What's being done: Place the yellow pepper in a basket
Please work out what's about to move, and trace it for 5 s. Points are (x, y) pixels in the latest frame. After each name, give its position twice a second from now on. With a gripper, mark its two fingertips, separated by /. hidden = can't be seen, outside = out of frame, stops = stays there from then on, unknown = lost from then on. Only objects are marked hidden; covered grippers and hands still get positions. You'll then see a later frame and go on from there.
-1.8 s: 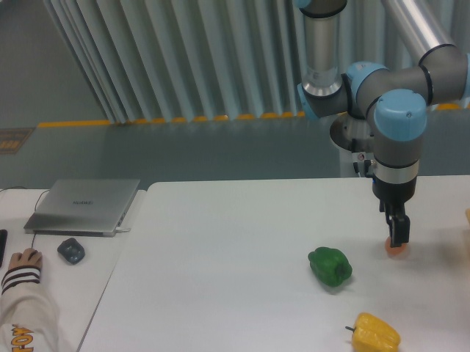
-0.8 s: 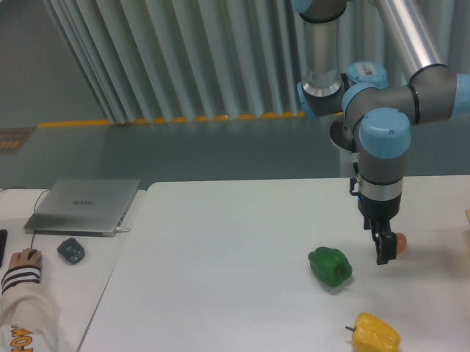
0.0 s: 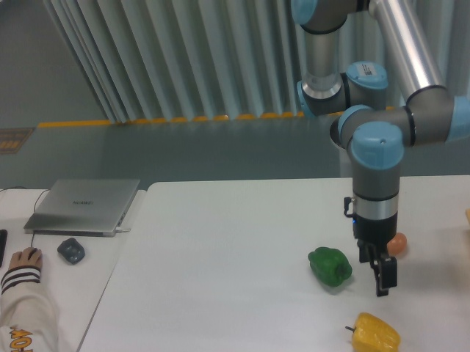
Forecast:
gripper: (382, 293)/(366, 262) (374, 315)/(357, 284) (381, 329)/(364, 298) (384, 330)/(368, 299) (385, 335)/(369, 304) (371, 341)/(356, 309) (373, 345)/(357, 313) (377, 345)/(362, 313) (385, 344)/(368, 312) (382, 349)/(363, 318) (382, 349)/(361, 319)

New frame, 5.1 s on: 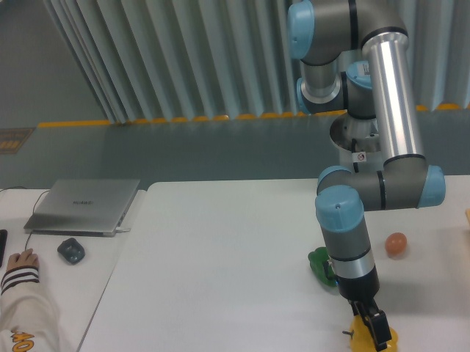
yellow bell pepper: (373, 337) (374, 338) (372, 338) (368, 334) (375, 317) (395, 284) (442, 254) hidden hidden hidden hidden
gripper: (382, 349)/(361, 319) outside/(362, 322) outside/(363, 324) (378, 346)/(368, 330) (381, 331)/(371, 318) (415, 292)/(406, 277) (451, 265)/(444, 250) outside outside outside outside

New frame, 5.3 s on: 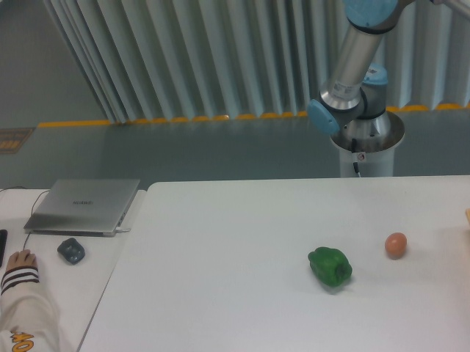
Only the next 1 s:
gripper: outside outside outside/(462, 240)

